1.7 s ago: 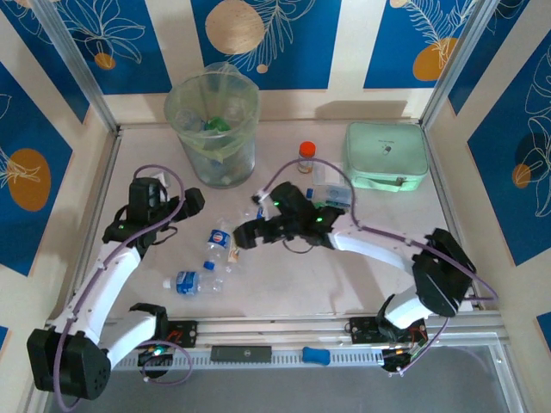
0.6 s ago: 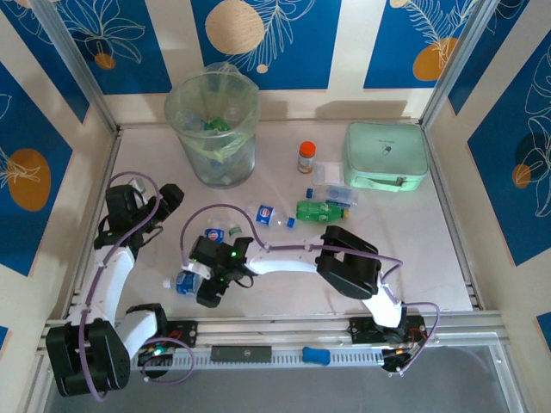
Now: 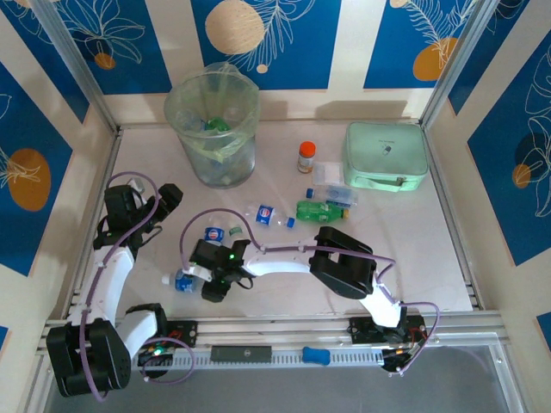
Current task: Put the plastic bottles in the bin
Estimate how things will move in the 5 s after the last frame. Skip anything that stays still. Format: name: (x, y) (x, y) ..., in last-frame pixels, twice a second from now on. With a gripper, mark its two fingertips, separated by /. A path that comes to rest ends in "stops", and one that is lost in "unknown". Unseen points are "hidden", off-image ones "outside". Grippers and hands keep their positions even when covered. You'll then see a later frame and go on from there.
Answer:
white-capped water bottle with blue label: (194, 281) (209, 242) (225, 204) (229, 195) (224, 197) (223, 160) (222, 113) (217, 89) (210, 101) (203, 116) (202, 117)
robot's left gripper: (159, 211)/(177, 192) (161, 197)/(177, 179) (190, 183)/(203, 171) (215, 193)/(230, 180) (222, 191)/(231, 182) (220, 177)/(230, 170) (221, 98)/(237, 98) (198, 62)/(219, 68) (196, 84)/(215, 95) (192, 86)/(221, 102) (186, 91)/(220, 98)
robot's right gripper: (212, 292)/(217, 277) (213, 266)/(221, 252) (234, 221)/(247, 215) (233, 220)/(246, 215) (226, 224)/(239, 219) (236, 225)/(255, 216) (265, 210)/(286, 205) (273, 209)/(295, 204) (275, 210)/(298, 206) (279, 209)/(303, 205) (275, 207)/(299, 203)

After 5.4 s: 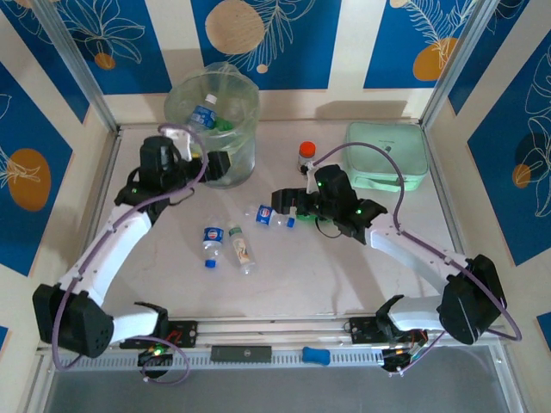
clear Pepsi bottle: (214, 241) (214, 241) (214, 241) (213, 239) (211, 236) (201, 193) (188, 140) (191, 125) (195, 110) stops
robot's left gripper: (200, 156)/(227, 155) (195, 220)/(220, 213) (201, 238)/(225, 232) (202, 235)/(223, 232) (204, 234)/(220, 232) (191, 202)/(207, 201) (179, 128)/(196, 128) (182, 70)/(199, 73) (190, 87)/(205, 93) (182, 88)/(211, 99) (178, 80)/(211, 88)
robot's right gripper: (276, 197)/(302, 195) (275, 200)/(301, 200) (275, 201)/(301, 203) (275, 202)/(302, 204) (275, 202)/(302, 204) (276, 203)/(303, 205) (279, 206)/(306, 208) (288, 209)/(314, 213) stops

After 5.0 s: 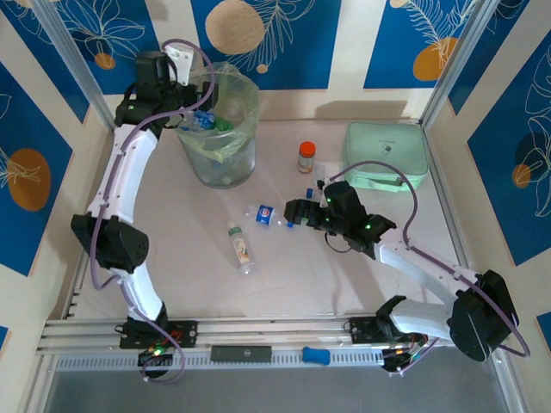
green bottle with yellow cap: (321, 212) (321, 212) (321, 212) (321, 212) (321, 212) (321, 212) (322, 219) (323, 227) (328, 239) (334, 250) (332, 247)
robot's left gripper: (178, 80)/(211, 88) (188, 98)/(218, 101) (186, 95)/(215, 93) (188, 100)/(216, 97) (190, 132)/(215, 127) (225, 198)/(245, 191) (242, 201)/(261, 194) (244, 199)/(262, 192) stops
robot's right gripper: (290, 209)/(316, 213) (290, 209)/(316, 213) (292, 208)/(318, 213) (302, 204)/(329, 210) (315, 194)/(343, 200) (299, 199)/(326, 196) (296, 206)/(322, 201) (295, 220)/(322, 212) (311, 212)/(341, 214) (333, 236)/(357, 252) (330, 234)/(347, 250)

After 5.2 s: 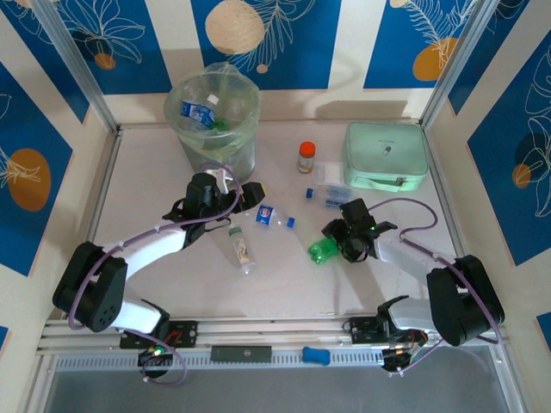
green bottle with yellow cap: (331, 246) (326, 235) (315, 215) (305, 202) (296, 195) (274, 163) (239, 105) (229, 95) (228, 114) (228, 122) (228, 122)
robot's left gripper: (245, 198)/(264, 190) (251, 200)/(270, 194) (287, 218)/(303, 216) (298, 225)/(310, 226) (297, 223)/(307, 224) (267, 187)/(280, 189) (214, 120)/(232, 124) (214, 102)/(232, 106) (213, 115)/(238, 120) (200, 113)/(231, 119) (213, 180)/(235, 174)
robot's right gripper: (330, 234)/(345, 249) (328, 229)/(342, 241) (310, 198)/(324, 207) (304, 197)/(317, 205) (302, 195)/(318, 205) (318, 184)/(336, 198) (318, 192)/(335, 207) (320, 194)/(338, 209) (323, 196)/(341, 211) (326, 195)/(347, 208) (317, 186)/(343, 190)

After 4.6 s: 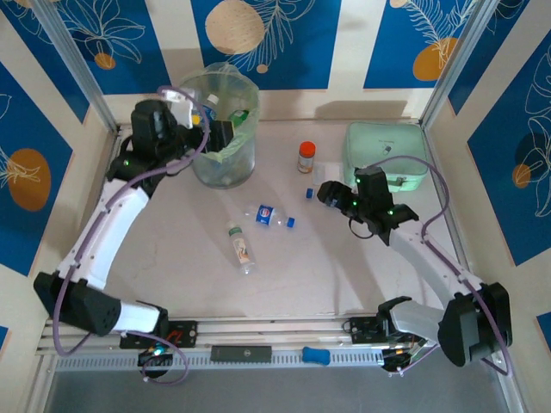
blue-capped bottle with pale label: (333, 196) (332, 198) (331, 200) (330, 203) (325, 205) (325, 205) (300, 189) (259, 194) (257, 194) (247, 187) (225, 118)
robot's left gripper: (201, 119)/(230, 124) (217, 193)/(239, 186) (234, 209)/(255, 203) (238, 206)/(259, 201) (240, 205)/(261, 199) (240, 206)/(261, 200) (251, 198)/(271, 192) (254, 189)/(273, 184) (255, 187)/(266, 183) (243, 180)/(254, 176) (213, 101)/(228, 101)
robot's right gripper: (324, 192)/(347, 204) (315, 185)/(342, 187) (315, 187)/(342, 185) (315, 199)/(342, 197) (315, 215)/(340, 211) (320, 213)/(334, 211) (297, 202)/(309, 198) (261, 207)/(271, 200) (258, 208)/(267, 202) (255, 212)/(275, 199) (269, 210)/(293, 200)

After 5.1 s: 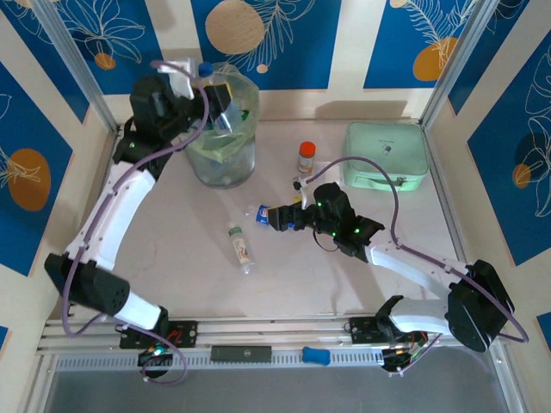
blue-capped bottle with pale label: (220, 102) (224, 86) (227, 100) (220, 110) stops
clear Pepsi bottle: (269, 216) (269, 216) (269, 216) (269, 216) (269, 216) (269, 216) (269, 216) (269, 218) (269, 218) (267, 203) (266, 191)
robot's left gripper: (211, 85)/(226, 86) (220, 74)/(234, 73) (223, 89)/(241, 87) (205, 95)/(233, 91) (196, 125)/(223, 122) (194, 184)/(217, 177) (198, 208)/(217, 196) (205, 209)/(223, 197) (208, 209)/(226, 197) (219, 197)/(235, 184) (243, 190)/(258, 179)
robot's right gripper: (271, 210)/(295, 200) (283, 209)/(309, 200) (289, 211)/(315, 204) (290, 211)/(316, 204) (280, 210)/(306, 202) (265, 222)/(287, 207) (260, 223)/(278, 204) (265, 227)/(276, 214) (266, 226)/(275, 215) (271, 199)/(281, 194) (259, 198)/(268, 193)

